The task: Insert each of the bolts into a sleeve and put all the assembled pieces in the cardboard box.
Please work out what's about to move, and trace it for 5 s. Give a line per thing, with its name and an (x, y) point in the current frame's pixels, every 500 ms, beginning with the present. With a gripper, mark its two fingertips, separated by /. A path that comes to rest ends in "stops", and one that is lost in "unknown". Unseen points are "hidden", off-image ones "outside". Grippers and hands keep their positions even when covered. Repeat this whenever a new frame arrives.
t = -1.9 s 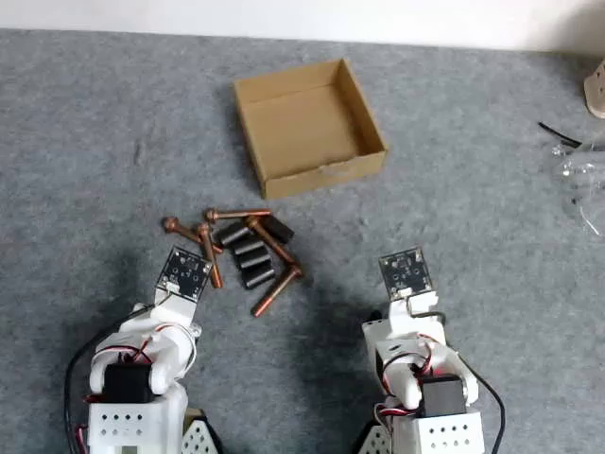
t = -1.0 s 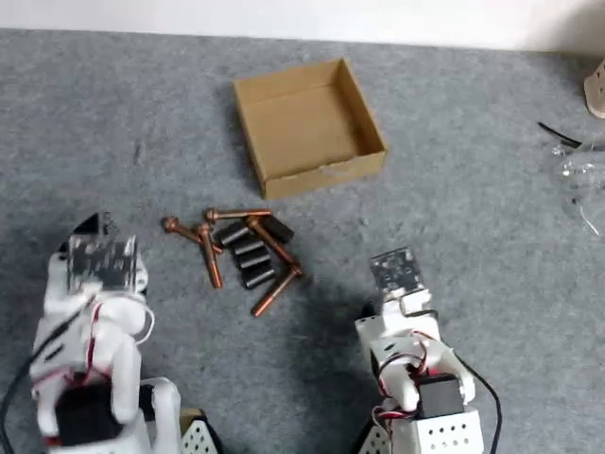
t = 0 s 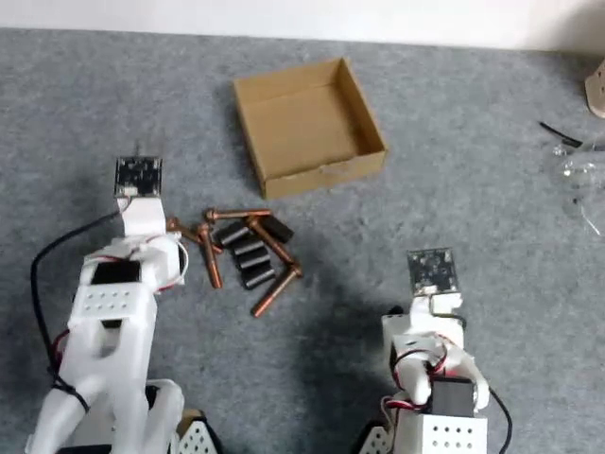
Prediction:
left gripper: (154, 266)/(160, 266) (143, 264)/(151, 263) (134, 264)/(149, 261) (131, 262)/(152, 258) (131, 262)/(153, 258) (131, 262)/(153, 258) (131, 262)/(153, 258) (131, 262)/(153, 258) (131, 262)/(153, 258) (132, 261)/(154, 258) (137, 257)/(160, 255)
right gripper: (393, 307)/(400, 306) (413, 288)/(420, 287) (370, 263)/(381, 257) (278, 248)/(298, 235) (259, 247)/(284, 229) (262, 244)/(287, 224) (267, 238)/(292, 219) (269, 236)/(293, 218) (270, 237)/(287, 222) (272, 237)/(286, 224) (278, 240)/(293, 228)

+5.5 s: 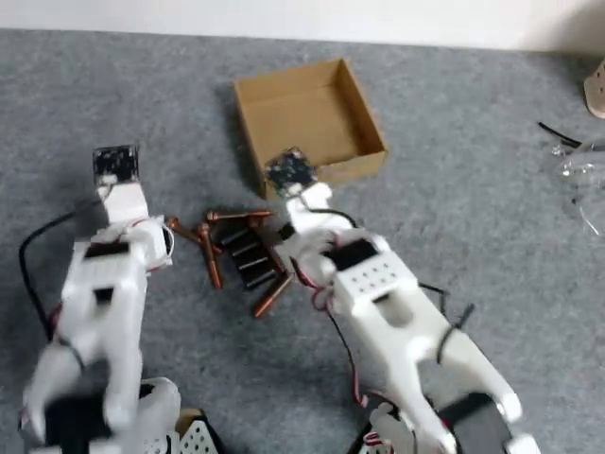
black cylindrical sleeve: (291, 236) (304, 243) (318, 251) (319, 246) (320, 243) (320, 243) (320, 243) (320, 241) (323, 239) (315, 238) (299, 239)
copper bolt: (210, 255) (210, 255) (210, 255) (210, 255) (210, 255) (207, 255) (199, 255) (189, 242) (174, 227) (189, 223) (194, 208)
left gripper: (142, 253)/(165, 252) (169, 250)/(193, 250) (196, 246)/(220, 249) (194, 247)/(220, 249) (195, 248)/(218, 249) (197, 248)/(213, 248) (193, 246)/(204, 246) (181, 230)/(193, 231) (168, 212)/(181, 213) (185, 207)/(199, 209) (188, 194)/(206, 191)
right gripper: (284, 242)/(300, 233) (296, 249)/(313, 240) (309, 256)/(327, 247) (310, 251)/(329, 242) (311, 248)/(330, 239) (311, 248)/(330, 239) (311, 248)/(330, 239) (309, 246)/(329, 237) (311, 243)/(331, 235) (304, 240)/(323, 230) (288, 242)/(308, 230)

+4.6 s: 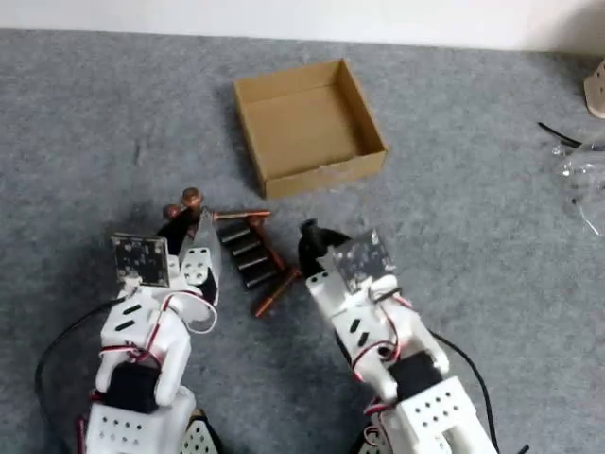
black cylindrical sleeve: (313, 237) (295, 239) (283, 246) (279, 249) (280, 251) (283, 253) (284, 253) (285, 253) (285, 253) (289, 262) (326, 253)
copper bolt: (194, 222) (194, 204) (225, 203) (251, 212) (262, 222) (277, 240) (284, 250) (285, 253) (285, 253) (291, 262) (327, 253)
left gripper: (190, 207)/(204, 209) (188, 190)/(206, 186) (218, 193)/(237, 190) (242, 201)/(261, 199) (252, 212)/(271, 209) (264, 231)/(291, 231) (262, 235)/(325, 254) (202, 211)/(268, 207) (167, 205)/(187, 204) (160, 206)/(167, 207) (159, 207)/(165, 208)
right gripper: (302, 239)/(320, 229) (285, 242)/(305, 230) (272, 250)/(293, 237) (268, 253)/(288, 239) (269, 254)/(289, 240) (271, 256)/(292, 241) (271, 256)/(293, 240) (271, 256)/(293, 239) (271, 256)/(294, 239) (277, 264)/(298, 248) (315, 248)/(334, 239)

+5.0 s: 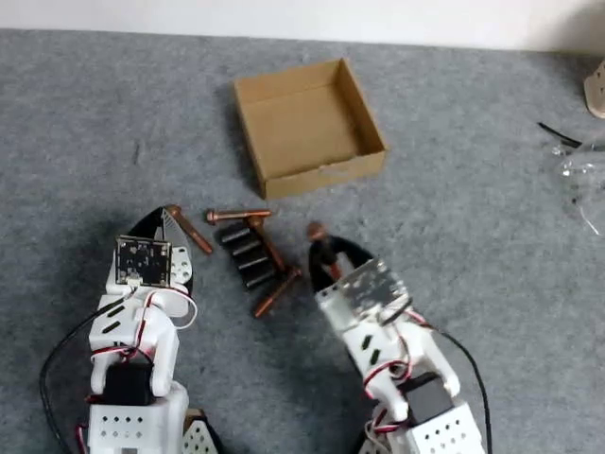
black cylindrical sleeve: (326, 253) (326, 189) (319, 120) hidden hidden hidden hidden hidden hidden (353, 131) (353, 131)
copper bolt: (327, 253) (327, 191) (320, 122) hidden hidden hidden hidden hidden hidden (354, 135) (354, 135)
left gripper: (159, 207)/(165, 208) (159, 207)/(165, 208) (159, 207)/(165, 208) (159, 206)/(165, 207) (159, 205)/(165, 206) (159, 205)/(165, 206) (158, 205)/(165, 206) (153, 204)/(159, 205) (146, 204)/(153, 204) (139, 203)/(146, 204) (129, 201)/(136, 202)
right gripper: (315, 248)/(334, 239) (317, 191)/(337, 182) (317, 127)/(335, 119) (332, 131)/(350, 124) (343, 135)/(363, 128) (338, 124)/(362, 116) (300, 85)/(331, 77) (276, 122)/(305, 111) (258, 181)/(282, 165) (241, 239)/(259, 219) (232, 253)/(245, 231)

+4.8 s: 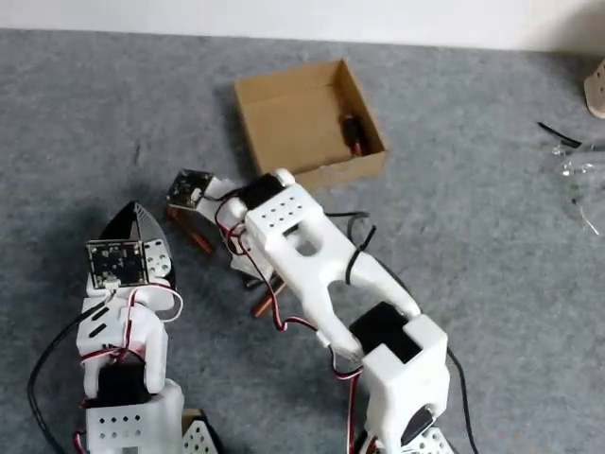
left gripper: (130, 201)/(137, 201) (128, 202)/(134, 203) (131, 203)/(137, 204) (130, 201)/(137, 202) (119, 200)/(125, 201) (93, 202)/(98, 202) stops
right gripper: (233, 252)/(249, 231) (231, 255)/(240, 231) (233, 256)/(242, 232) (233, 256)/(247, 233) (233, 255)/(247, 233) (233, 256)/(246, 234) (235, 260)/(241, 236) (234, 268)/(239, 245) (233, 274)/(240, 251) (235, 275)/(248, 254) (238, 276)/(253, 255)

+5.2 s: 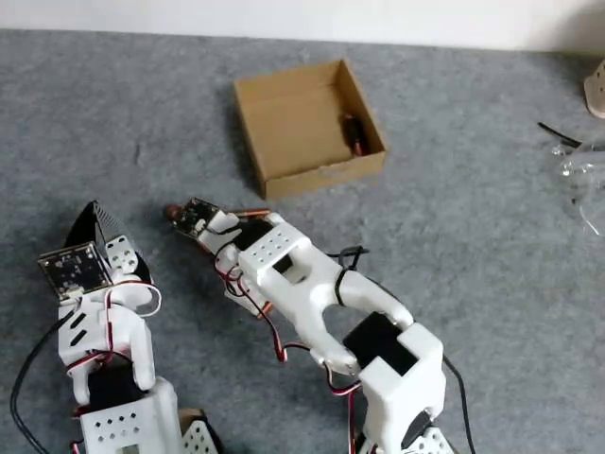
left gripper: (92, 201)/(97, 201) (92, 201)/(97, 201) (92, 201)/(97, 201) (92, 201)/(97, 201) (92, 201)/(97, 201) (92, 201)/(97, 201) (92, 201)/(97, 201) (92, 201)/(97, 201) (92, 201)/(97, 201) (101, 200)/(107, 200) (112, 198)/(119, 199)
right gripper: (239, 276)/(254, 255) (237, 280)/(252, 259) (237, 289)/(252, 268) (235, 291)/(248, 269) (237, 293)/(251, 271) (238, 294)/(253, 273) (239, 292)/(256, 271) (241, 289)/(258, 269) (244, 286)/(257, 269) (264, 278)/(278, 263) (287, 268)/(304, 255)

